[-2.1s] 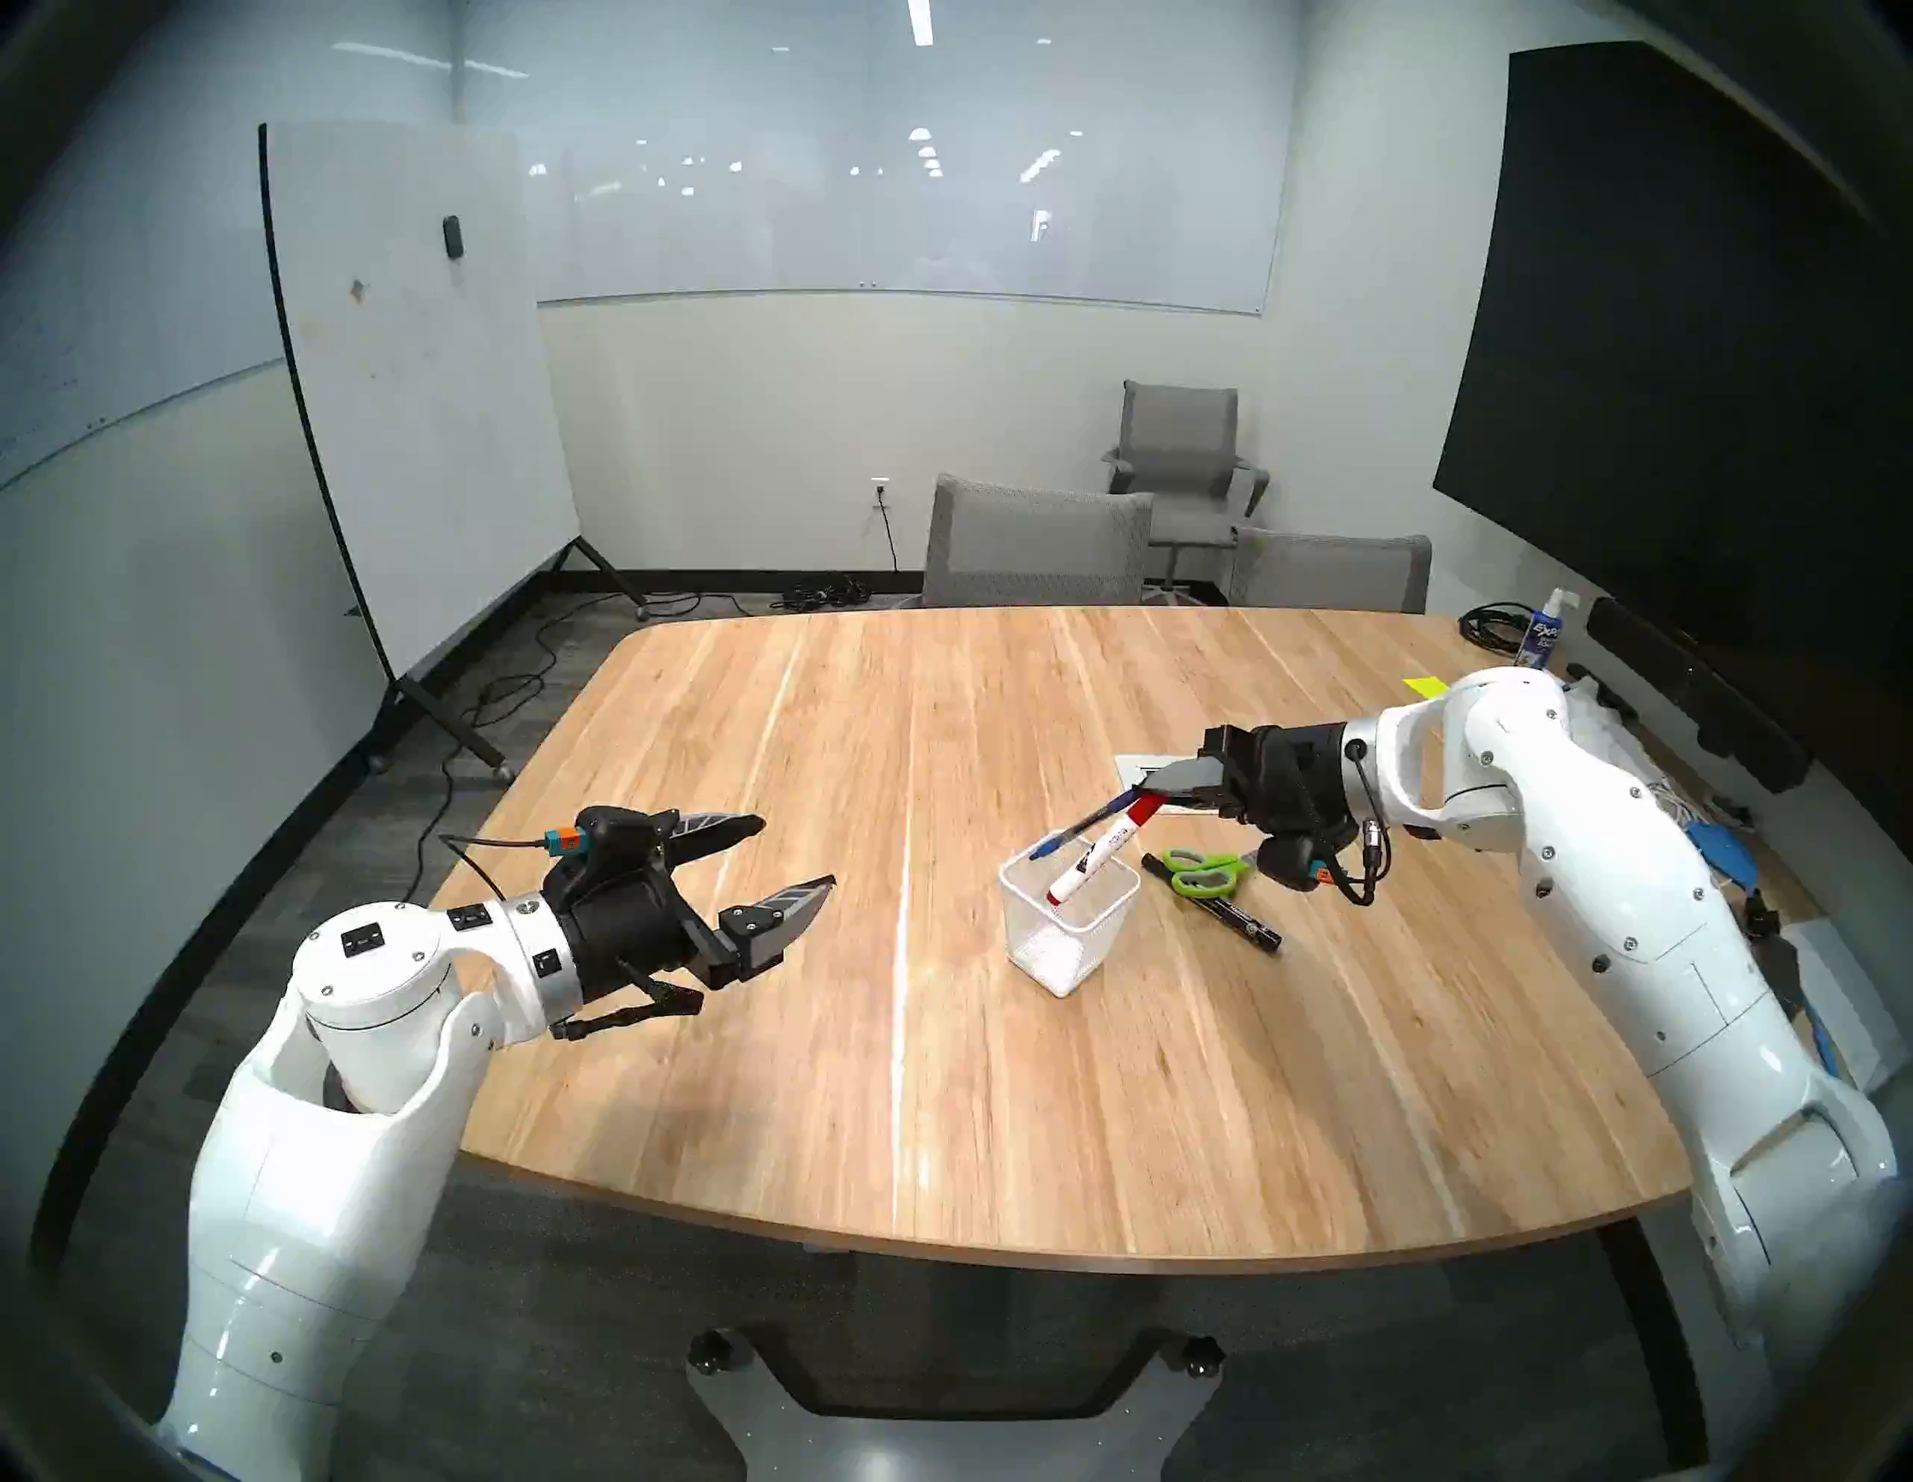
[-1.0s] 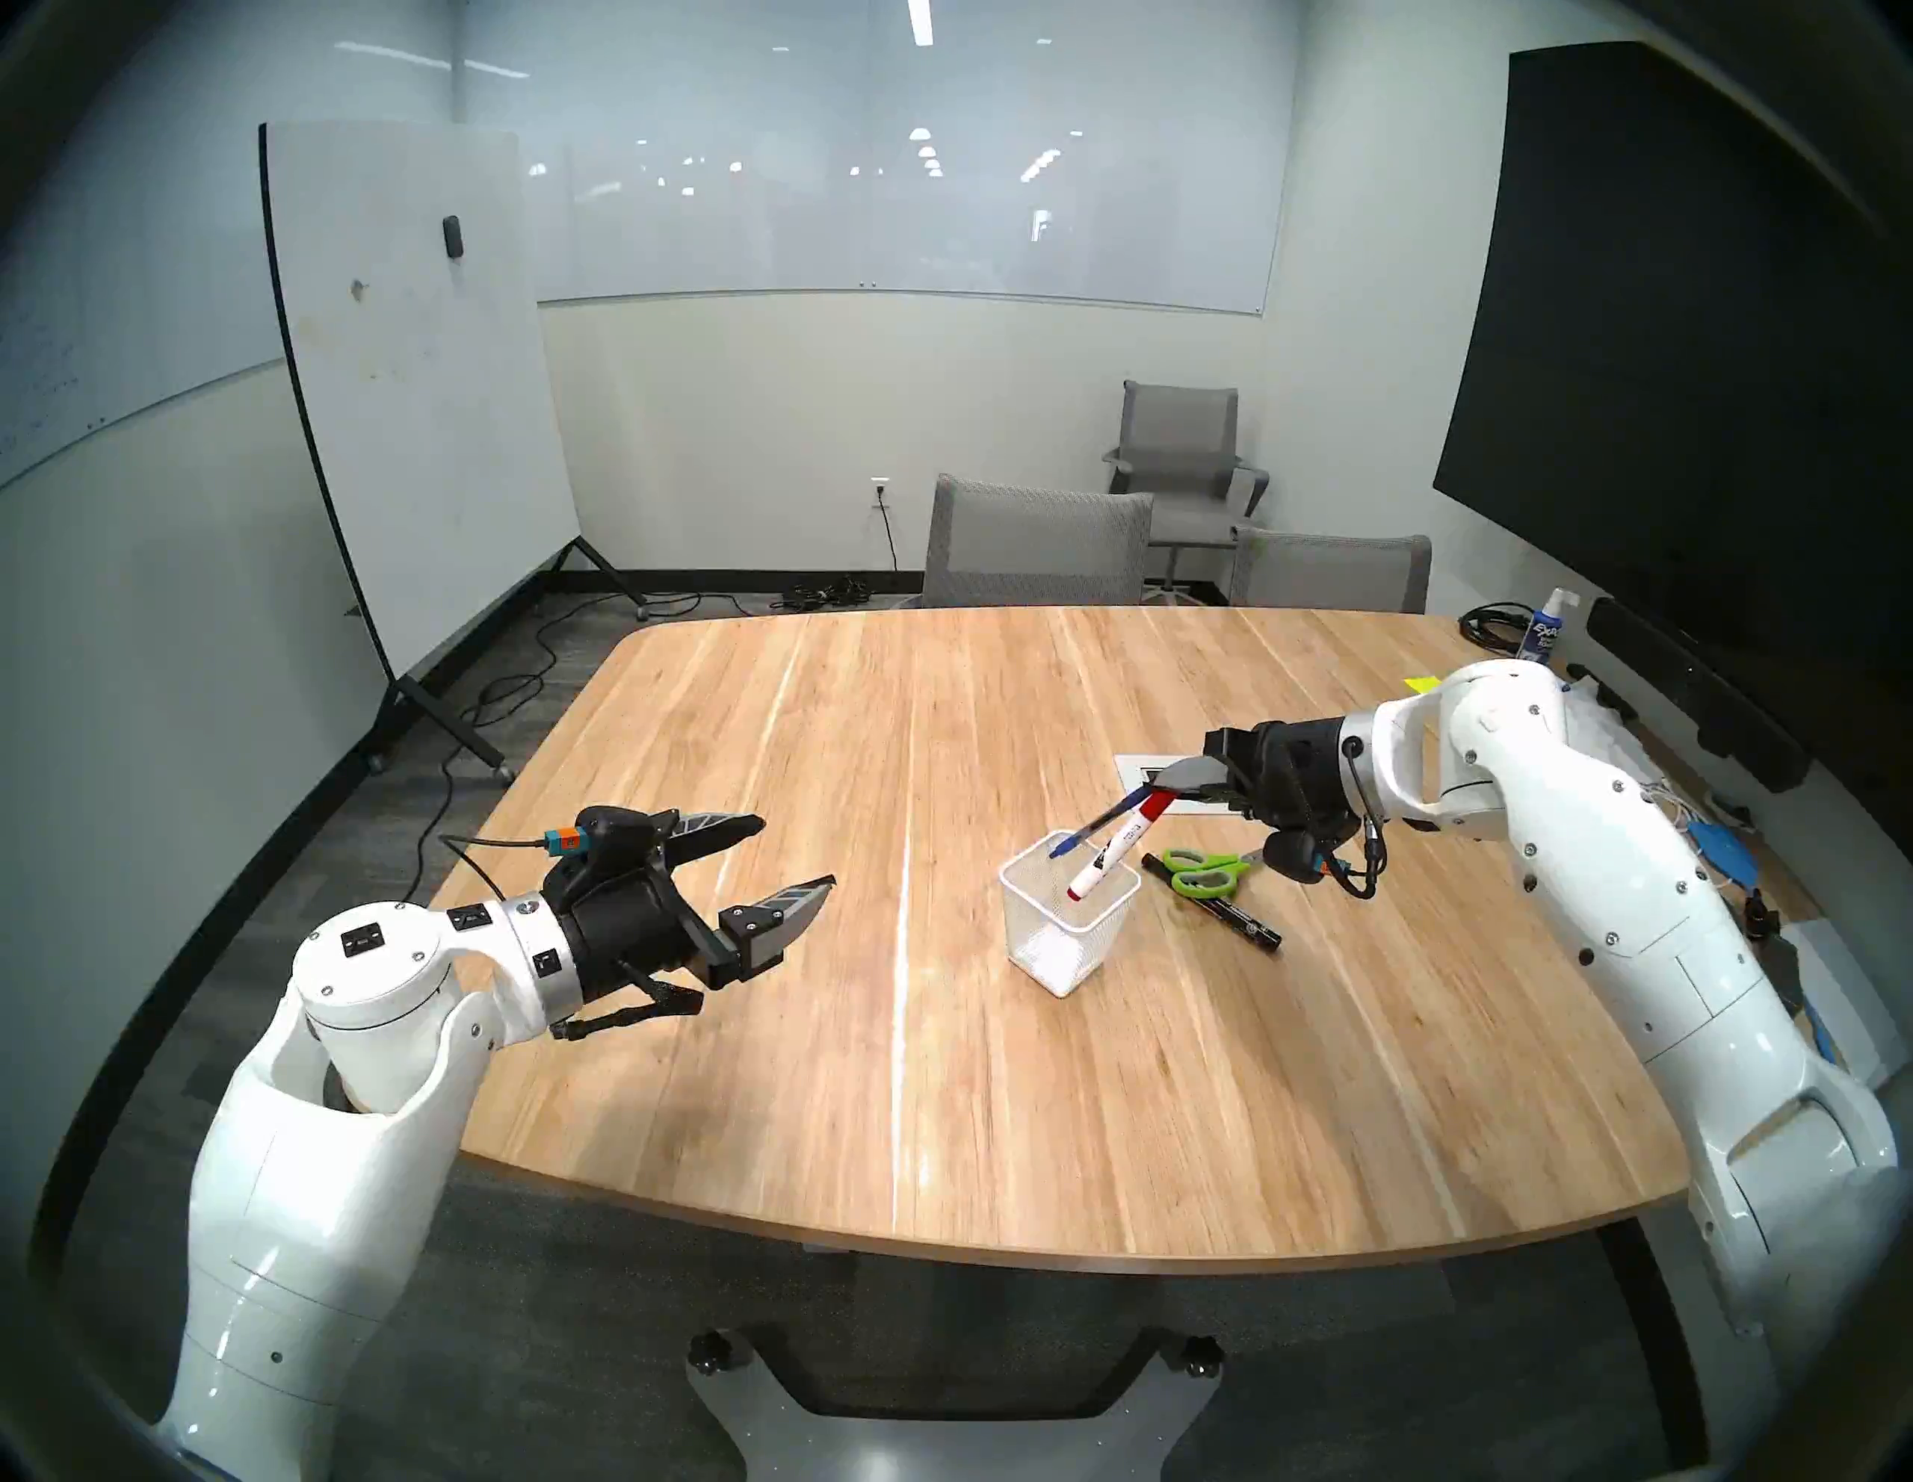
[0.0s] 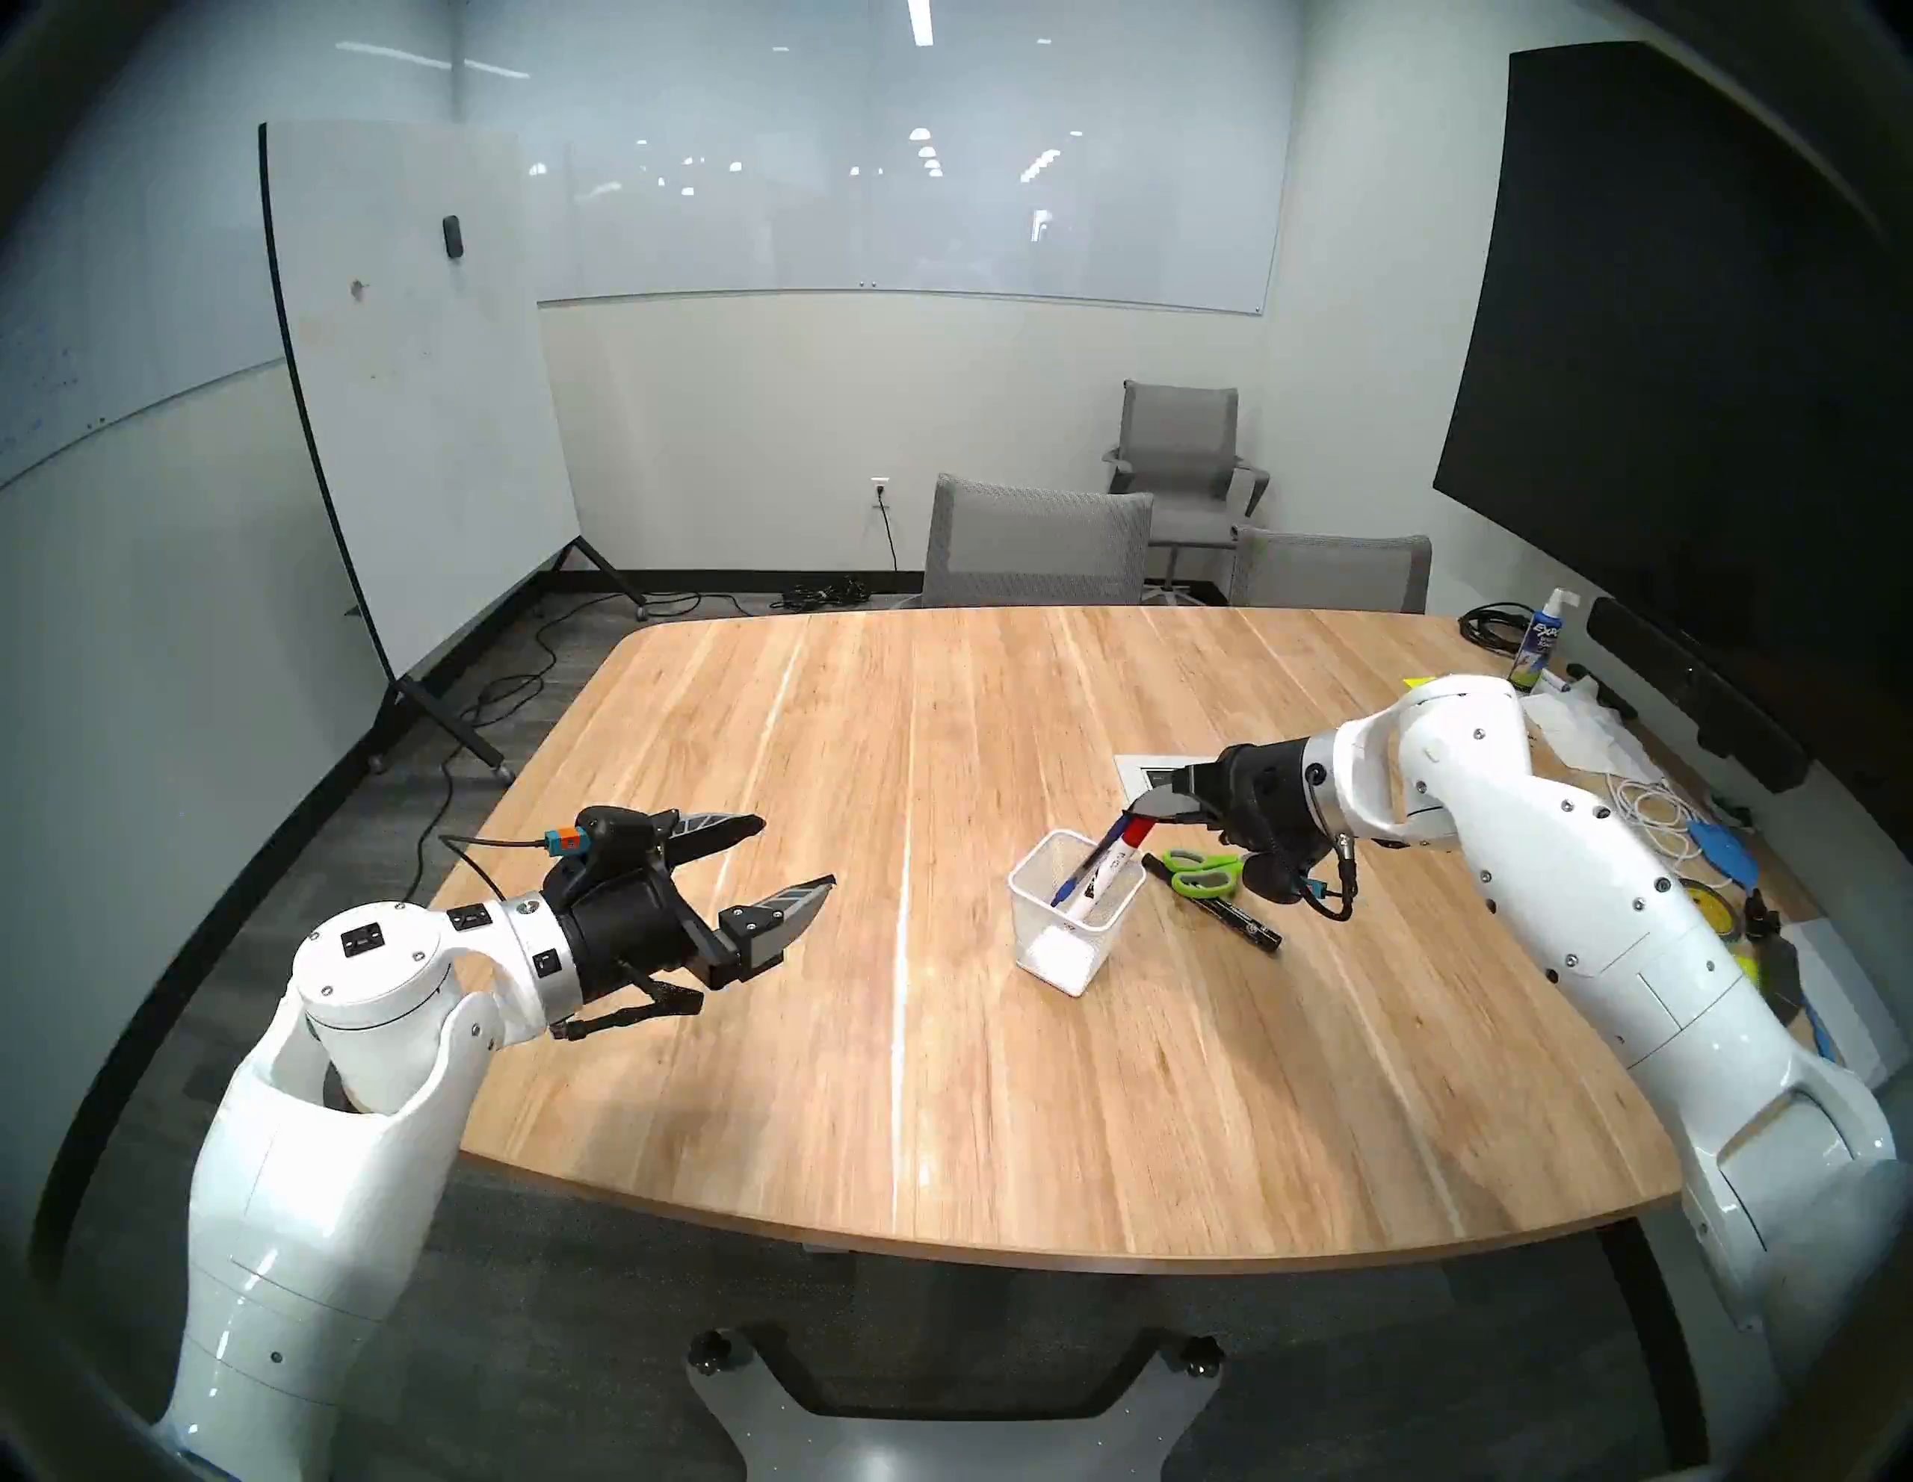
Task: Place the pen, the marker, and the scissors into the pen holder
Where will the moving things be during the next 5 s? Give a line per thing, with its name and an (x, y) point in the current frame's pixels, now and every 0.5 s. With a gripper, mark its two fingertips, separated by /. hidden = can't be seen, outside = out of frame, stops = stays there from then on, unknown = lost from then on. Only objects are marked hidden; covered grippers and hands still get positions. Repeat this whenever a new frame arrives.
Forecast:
blue pen: (1091, 857) (1081, 866) (1071, 880) (1063, 893) (1058, 907) (1059, 914) stops
white marker with red cap: (1109, 867) (1094, 880) (1083, 895) (1078, 902) (1077, 906) (1084, 908) stops
robot's right gripper: (1137, 803)/(1141, 804) (1120, 808)/(1124, 808) (1106, 825)/(1110, 825) (1098, 835)/(1102, 835) (1092, 838)/(1096, 838) (1059, 828)/(1118, 830) (1078, 799)/(1137, 806) (1122, 786)/(1179, 802) (1143, 790)/(1200, 811) (1151, 794)/(1208, 821) (1150, 808)/(1206, 838)

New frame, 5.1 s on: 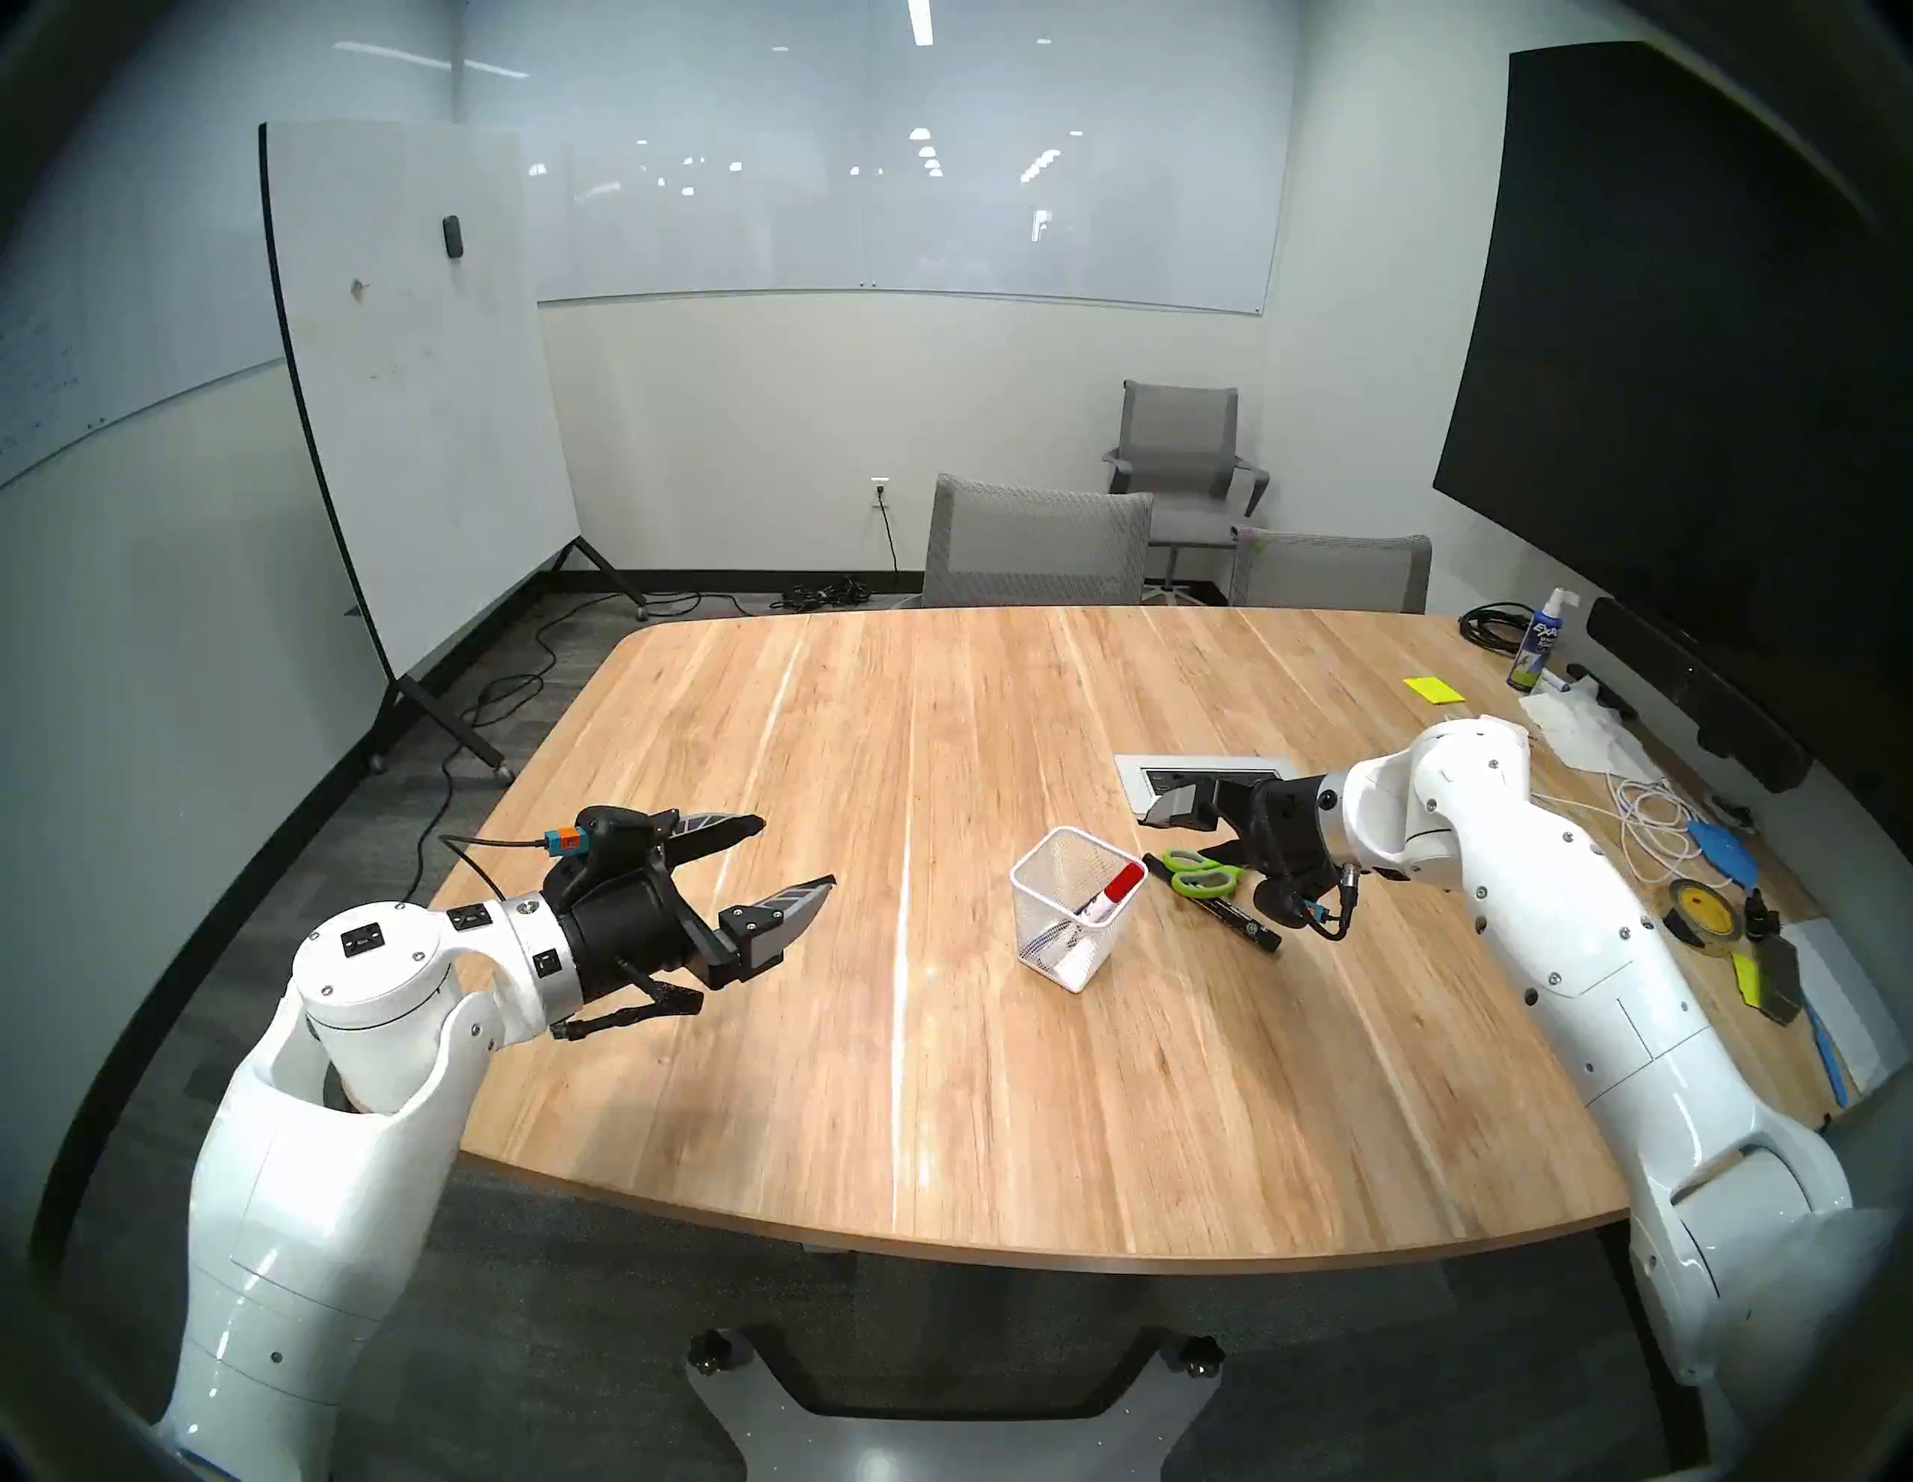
robot's right gripper: (1148, 815)/(1203, 845) (1146, 824)/(1201, 854) (1156, 822)/(1214, 847) (1163, 832)/(1223, 846) (1168, 849)/(1227, 861) (1158, 861)/(1217, 870) (1149, 870)/(1207, 880) (1139, 865)/(1197, 876) (1131, 862)/(1189, 871) (1136, 861)/(1194, 869) (1151, 855)/(1210, 864)

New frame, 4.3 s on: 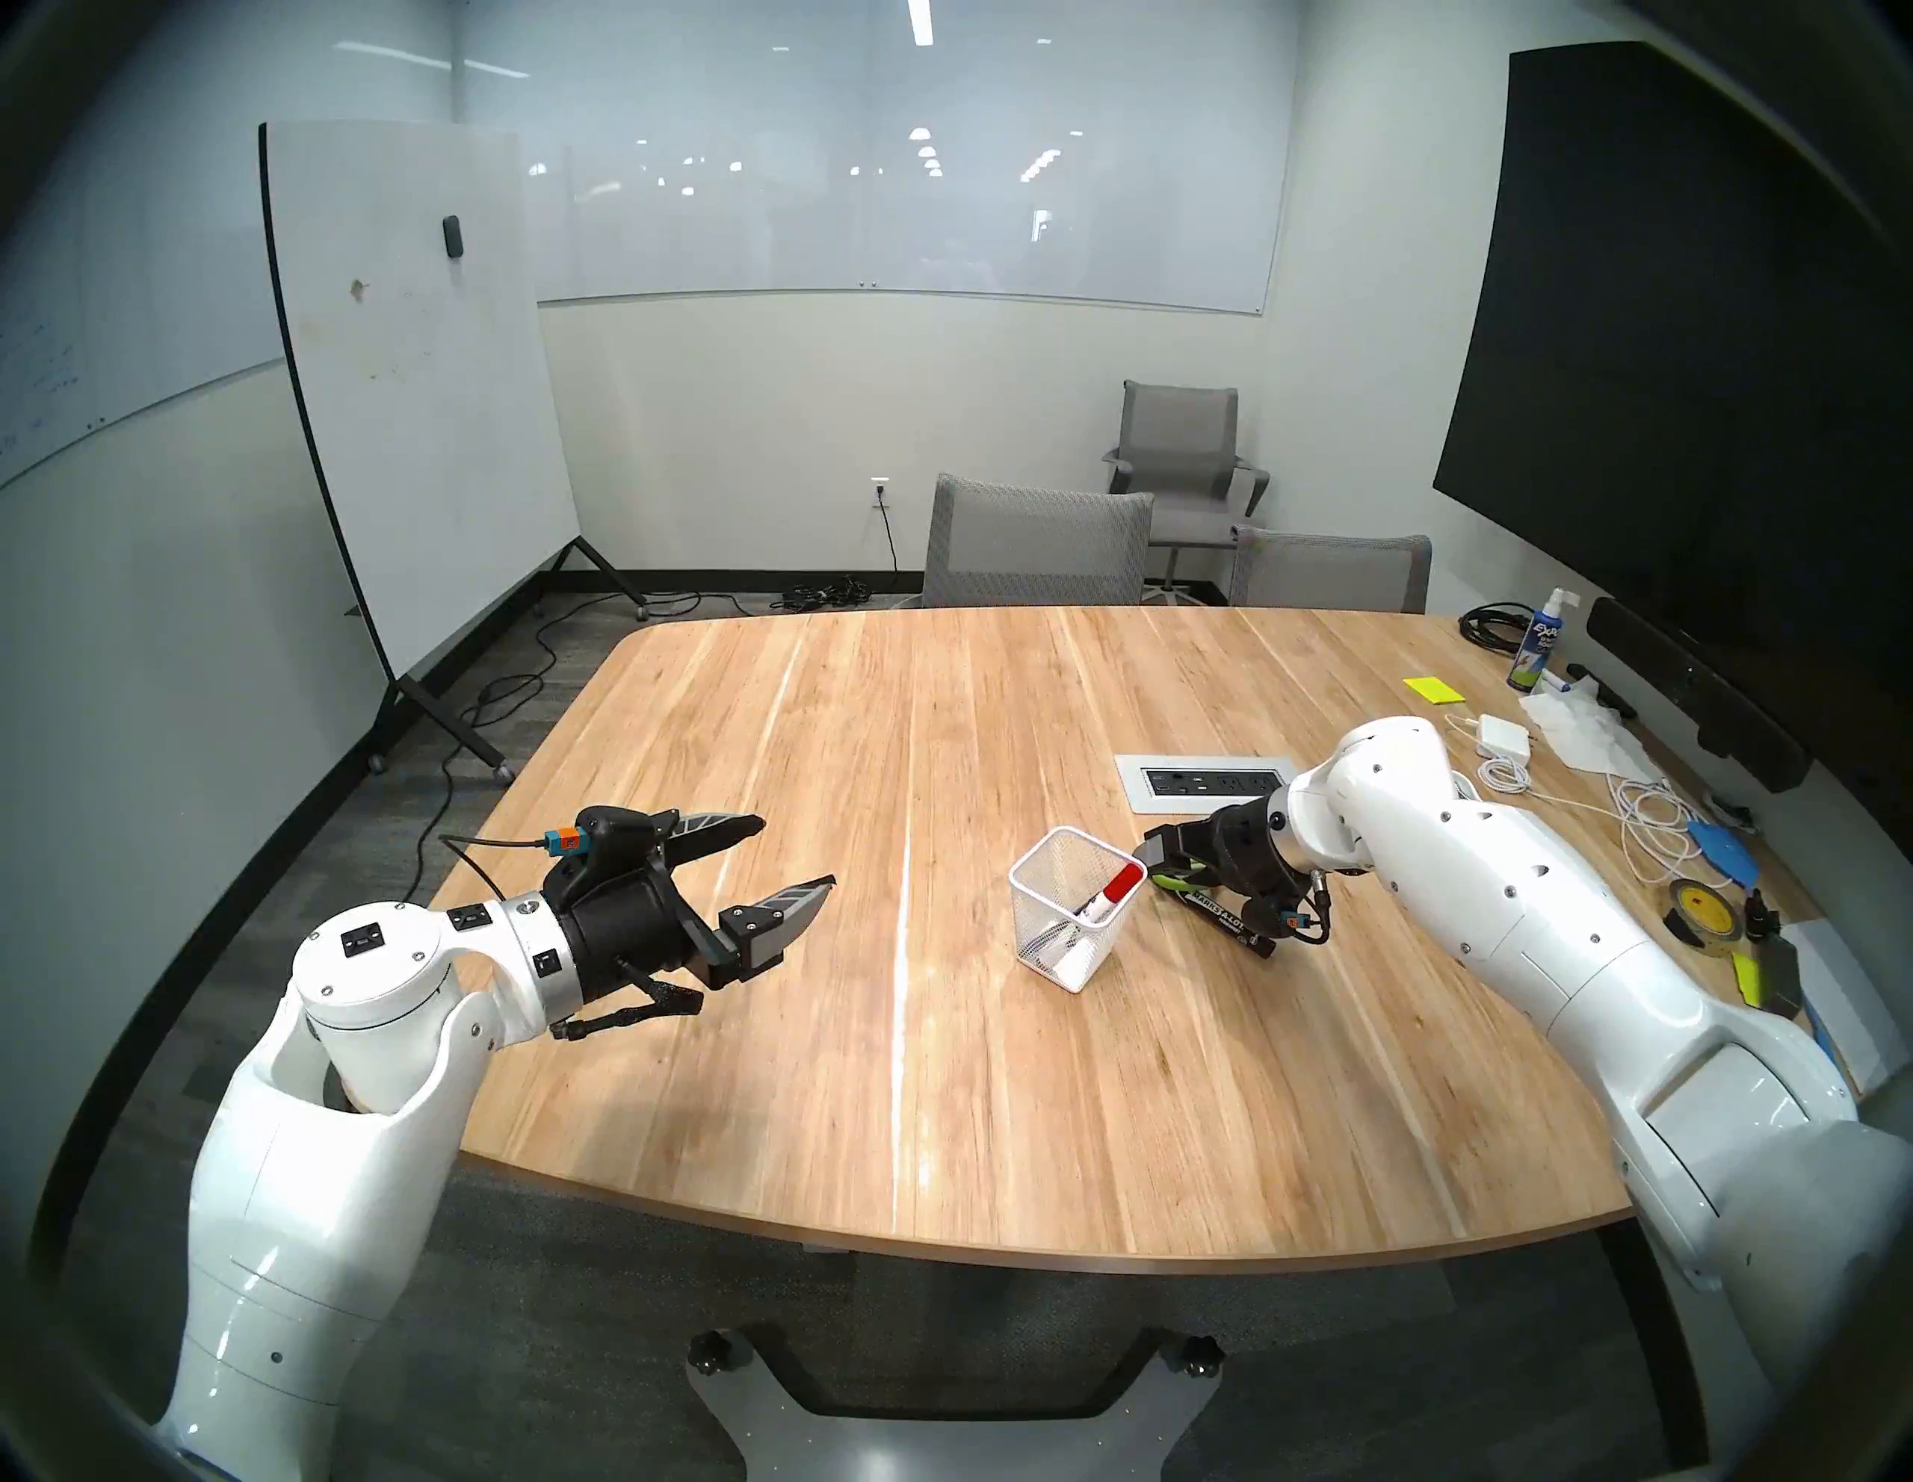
black marker: (1223, 920) (1223, 920) (1223, 920) (1223, 920) (1223, 920) (1220, 921) (1216, 922) (1211, 923) (1204, 928) (1187, 939) (1175, 953)
robot's right gripper: (1129, 864)/(1188, 872) (1148, 854)/(1207, 863) (1149, 857)/(1208, 868) (1134, 851)/(1192, 862) (1132, 851)/(1192, 860) (1125, 850)/(1185, 859) (1121, 859)/(1182, 867) (1137, 865)/(1146, 866) (1139, 874)/(1141, 874) (1126, 861)/(1187, 873) (1132, 870)/(1193, 882)

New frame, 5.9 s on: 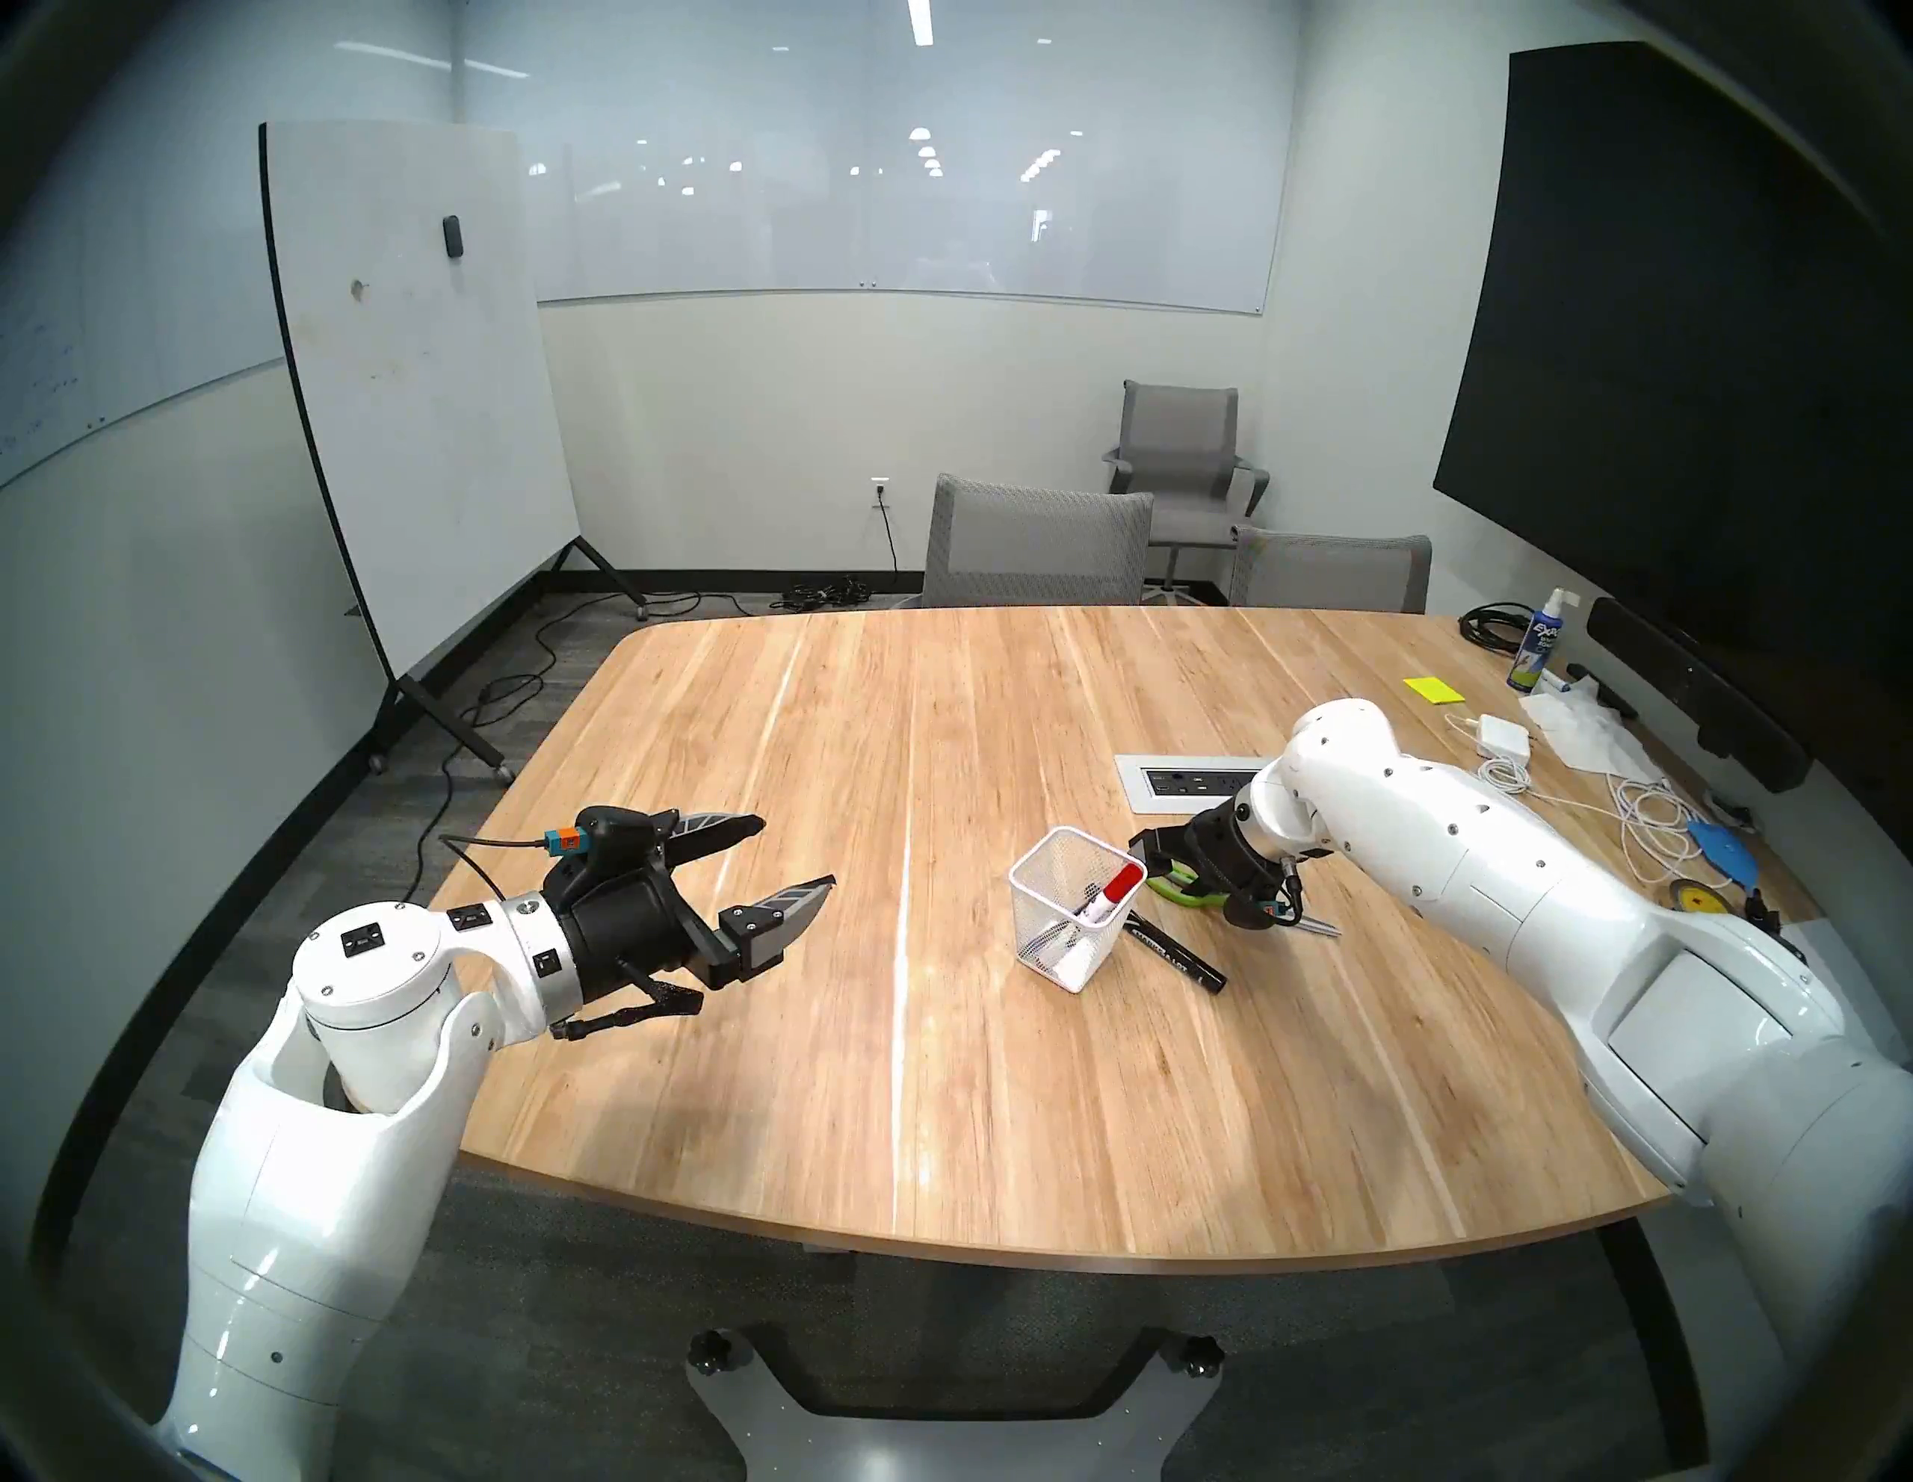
green-handled scissors: (1234, 899) (1240, 899) (1242, 908) (1238, 935) (1229, 929) (1229, 920) (1145, 871) (1125, 821) (1082, 746) stops
robot's right gripper: (1123, 878)/(1185, 887) (1124, 885)/(1186, 888) (1125, 885)/(1187, 886) (1158, 879)/(1188, 880) (1156, 876)/(1159, 876) (1159, 851)/(1161, 851) (1085, 805)/(1088, 806) (1090, 755)/(1092, 755) (1073, 674)/(1074, 675) (1079, 670)/(1080, 671) (1087, 661)/(1088, 662)

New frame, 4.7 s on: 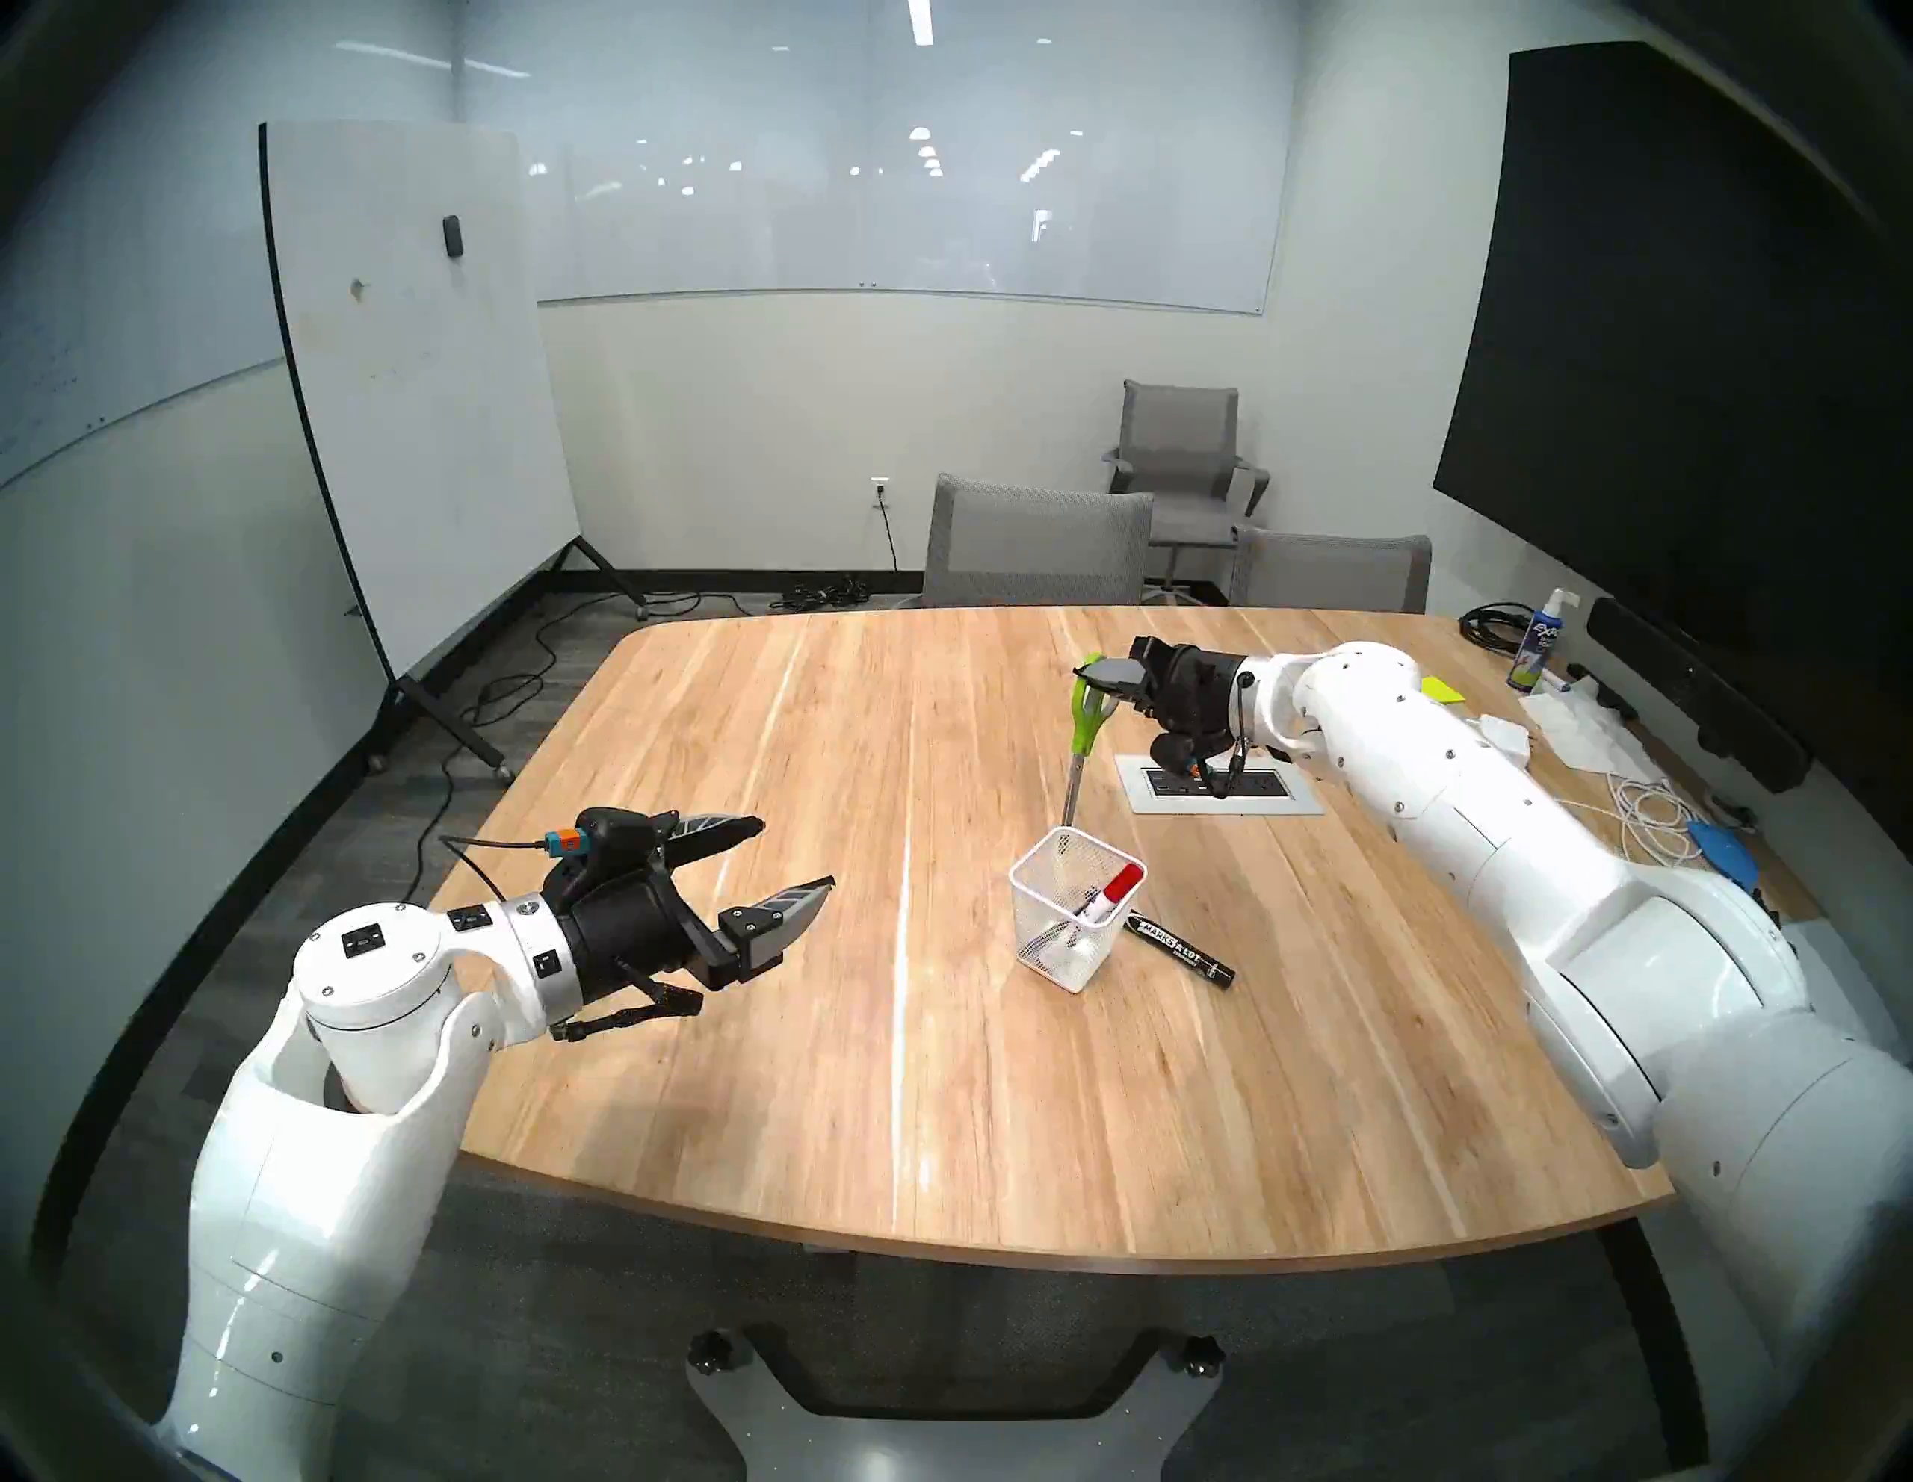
green-handled scissors: (1079, 738) (1076, 729) (1081, 725) (1086, 722) (1091, 716) (1097, 702) (1109, 698) (1123, 704) (1133, 715) (1130, 731) (1116, 745)
robot's right gripper: (1084, 667)/(1086, 668) (1086, 646)/(1088, 648) (1091, 643)/(1092, 644) (1111, 645)/(1112, 647) (1114, 633)/(1115, 635) (1119, 615)/(1120, 617) (1135, 612)/(1136, 614) (1151, 617)/(1151, 619) (1166, 624)/(1166, 626) (1160, 643)/(1160, 644) (1136, 657)/(1137, 659)

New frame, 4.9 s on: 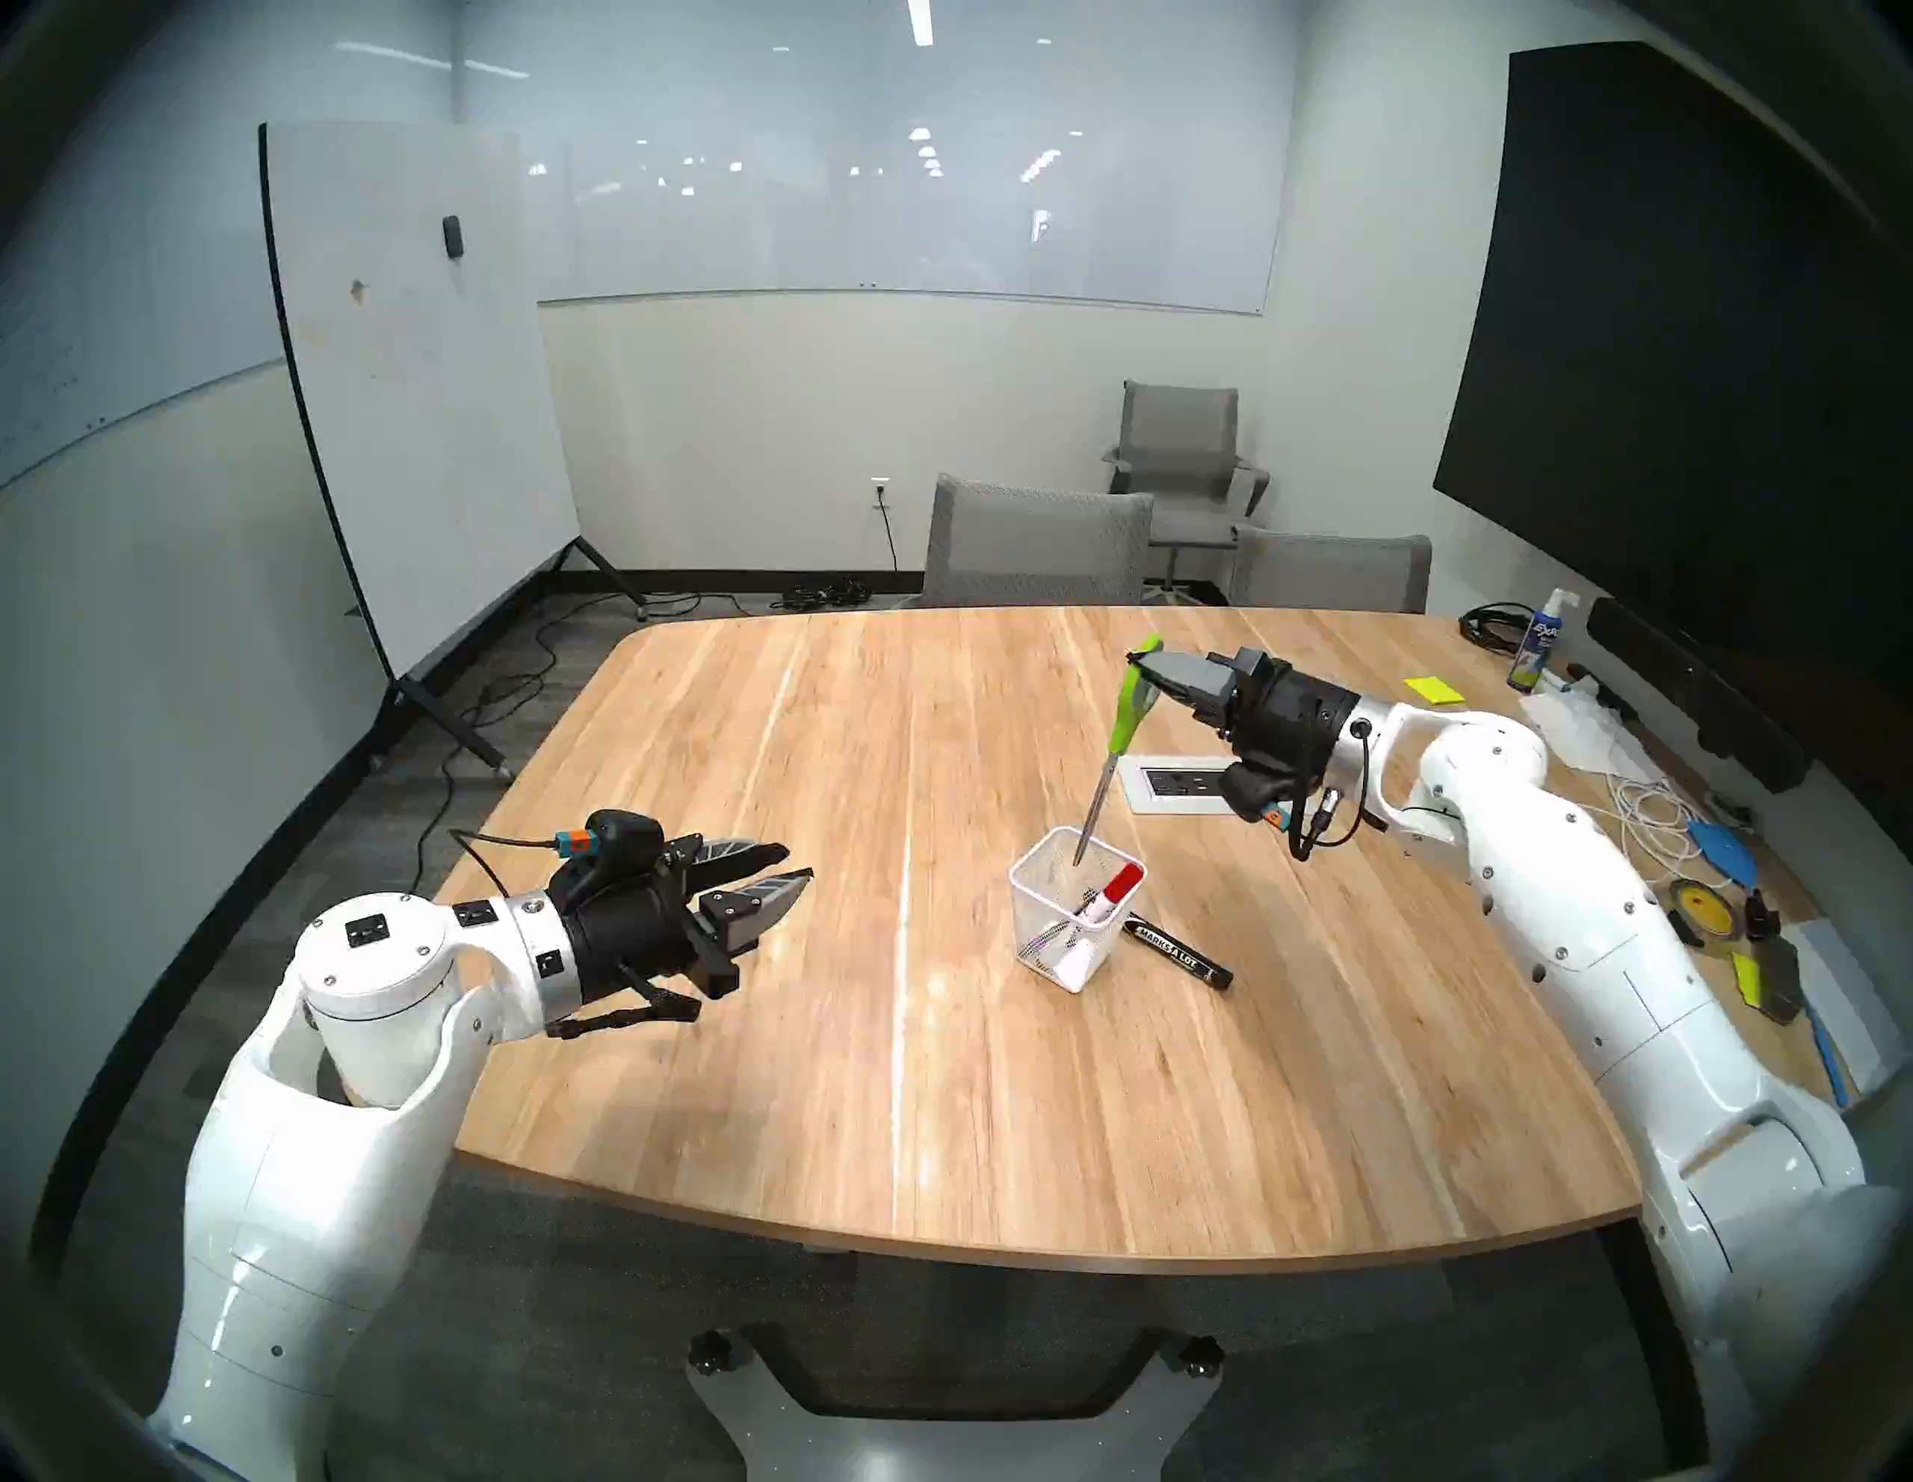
green-handled scissors: (1118, 741) (1106, 759) (1101, 786) (1092, 810) (1084, 830) (1079, 847) stops
robot's right gripper: (1142, 653)/(1143, 655) (1125, 673)/(1126, 674) (1117, 703)/(1118, 704) (1107, 722)/(1108, 723) (1090, 758)/(1091, 759) (1082, 779)/(1083, 779) (1077, 791)/(1078, 792) (1066, 798)/(1093, 803) (1068, 777)/(1102, 785) (1107, 747)/(1139, 762) (1149, 723)/(1172, 756)

